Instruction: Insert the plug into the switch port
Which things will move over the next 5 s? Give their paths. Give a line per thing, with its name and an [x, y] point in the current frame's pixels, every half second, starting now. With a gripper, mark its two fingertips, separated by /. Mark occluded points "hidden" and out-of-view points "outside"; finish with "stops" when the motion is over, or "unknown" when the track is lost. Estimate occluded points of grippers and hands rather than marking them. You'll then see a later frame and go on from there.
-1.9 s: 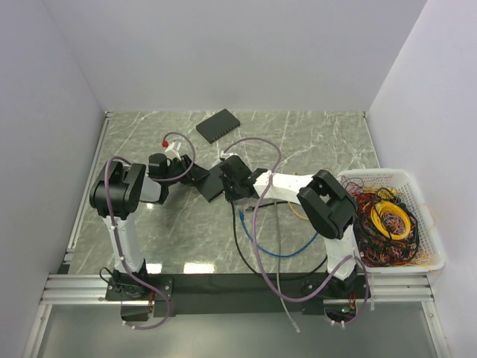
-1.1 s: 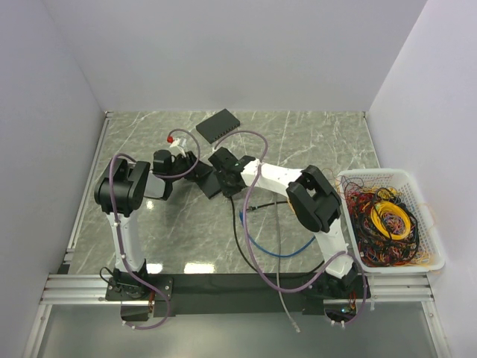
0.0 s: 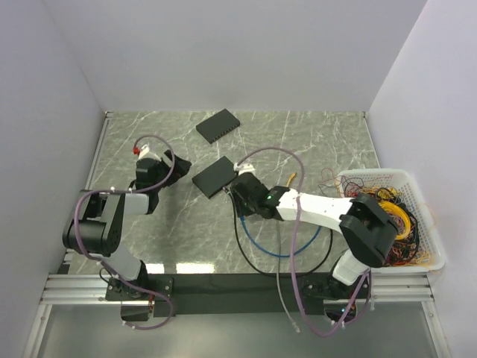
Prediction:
blue network cable: [285, 255] [285, 255] [285, 251] [278, 251] [272, 246] [274, 235] [274, 231] [272, 227] stops
robot's left gripper: [175, 172]/[189, 162] [173, 169]/[186, 161] [174, 167]/[186, 161] [181, 161]/[192, 160] [184, 158]/[195, 155] [191, 157]/[199, 153] [195, 164]/[203, 160] [200, 166]/[207, 162] [204, 168]/[211, 165] stops
robot's right gripper: [238, 209]/[247, 206] [239, 219]/[246, 217] [246, 220]/[247, 220] [226, 219]/[226, 219] [219, 215]/[219, 215] [217, 208]/[217, 207] [223, 203]/[223, 203] [222, 199]/[222, 199] stops

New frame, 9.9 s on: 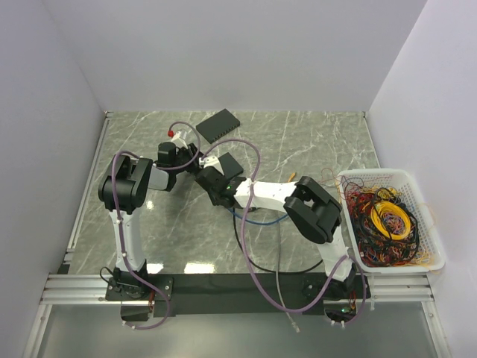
black network switch: [219, 172] [219, 171] [218, 170] [218, 165] [218, 159] [218, 157] [218, 157] [218, 157] [217, 158] [211, 162] [201, 173]
blue network cable: [270, 223] [268, 222] [267, 221] [262, 218] [257, 214] [256, 212] [254, 212] [252, 211] [252, 211] [252, 213] [252, 217]
black network cable: [286, 273] [286, 272] [286, 271] [284, 267] [282, 262] [281, 262] [281, 262] [281, 262] [281, 262] [281, 264] [280, 266]
robot's left gripper: [209, 162]/[213, 160] [210, 162]/[213, 161] [210, 159]/[212, 159] [211, 157]/[212, 157] [216, 160]/[217, 160] [214, 159]/[217, 159] [209, 165]/[214, 163] [188, 155]/[194, 152] [187, 168]/[193, 164] [190, 169]/[195, 166] [181, 190]/[186, 186]
robot's right gripper: [219, 194]/[219, 194] [219, 194]/[220, 194] [217, 191]/[217, 191] [217, 188]/[217, 188] [211, 176]/[212, 176] [209, 176]/[216, 174] [211, 170]/[225, 168] [233, 132]/[245, 134] [226, 144]/[237, 148] [222, 149]/[232, 153] [202, 159]/[213, 161]

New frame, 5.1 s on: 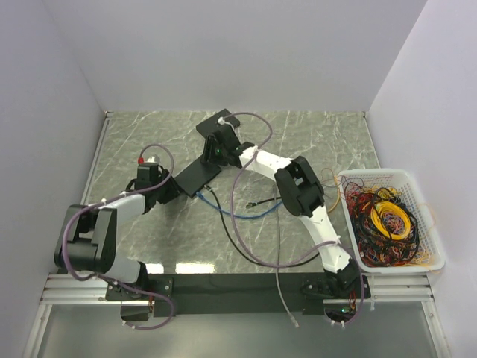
black network switch: [198, 176] [191, 194] stops
blue network cable: [251, 217] [237, 240] stops
black network cable: [279, 266] [271, 280] stops
grey network cable: [278, 257] [278, 255] [278, 255] [278, 255] [277, 255] [275, 254] [273, 252] [265, 257] [256, 259] [252, 253] [259, 260]
robot's left gripper: [178, 194]/[184, 190] [172, 180]/[180, 176] [172, 178]/[180, 174] [172, 175]/[179, 171] [172, 175]/[179, 171] [171, 175]/[179, 171] [172, 172]/[180, 168] [179, 158]/[188, 159] [190, 169]/[196, 173] [185, 171]/[190, 178] [181, 173]/[187, 184]
robot's right gripper: [200, 162]/[211, 164] [208, 170]/[221, 170] [264, 191]/[270, 192] [274, 197]/[280, 197] [275, 202]/[280, 202] [273, 203]/[274, 203] [274, 191]/[274, 191] [234, 205]/[234, 205] [221, 219]/[221, 219] [221, 221]/[221, 221] [231, 242]/[231, 242]

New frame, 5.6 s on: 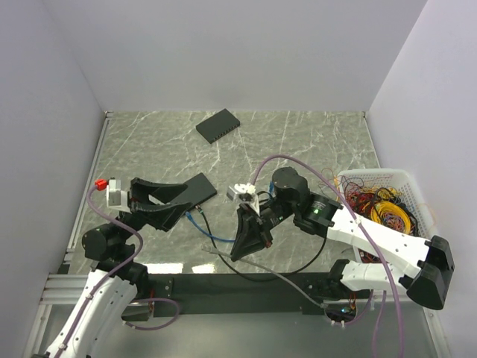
grey network cable: [270, 271] [271, 268] [272, 264] [270, 261] [263, 257] [257, 252] [256, 250] [255, 247] [255, 250] [252, 253] [248, 258]
robot's left gripper: [186, 184]/[190, 200] [189, 191]/[192, 209] [195, 193]/[197, 209] [192, 191]/[195, 207] [192, 189]/[195, 207] [193, 182]/[196, 200] [197, 185]/[200, 200] [200, 190]/[200, 190] [196, 193]/[196, 194] [203, 207]/[203, 207] [206, 210]/[206, 211]
robot's right gripper: [231, 258]/[231, 258] [231, 258]/[231, 258] [237, 252]/[237, 252] [236, 249]/[236, 249] [232, 242]/[232, 242] [222, 229]/[222, 229] [218, 221]/[218, 221] [216, 211]/[216, 211] [225, 207]/[223, 199] [213, 189]/[210, 191] [202, 204]/[200, 206]

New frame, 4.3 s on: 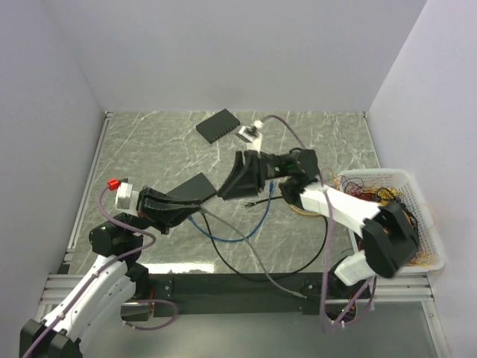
grey network cable: [254, 251] [250, 256] [245, 260] [244, 260] [243, 260] [242, 259] [241, 258] [241, 257] [240, 257] [242, 255] [250, 256]
robot's left gripper: [200, 203]/[200, 203] [207, 207]/[207, 207] [199, 217]/[199, 217] [197, 217]/[197, 218] [197, 216]/[197, 217] [197, 215]/[197, 215] [196, 217]/[195, 217] [194, 219]/[194, 219] [194, 220]/[194, 220] [188, 171]/[191, 209] [180, 140]/[196, 135]
robot's right gripper: [222, 196]/[218, 194] [204, 199]/[202, 201] [203, 208]/[200, 210] [199, 221]/[195, 223] [198, 223]/[195, 225] [197, 229]/[194, 230] [196, 228]/[193, 230] [196, 228]/[193, 229] [195, 228]/[194, 229] [204, 207]/[203, 207] [215, 202]/[217, 201]

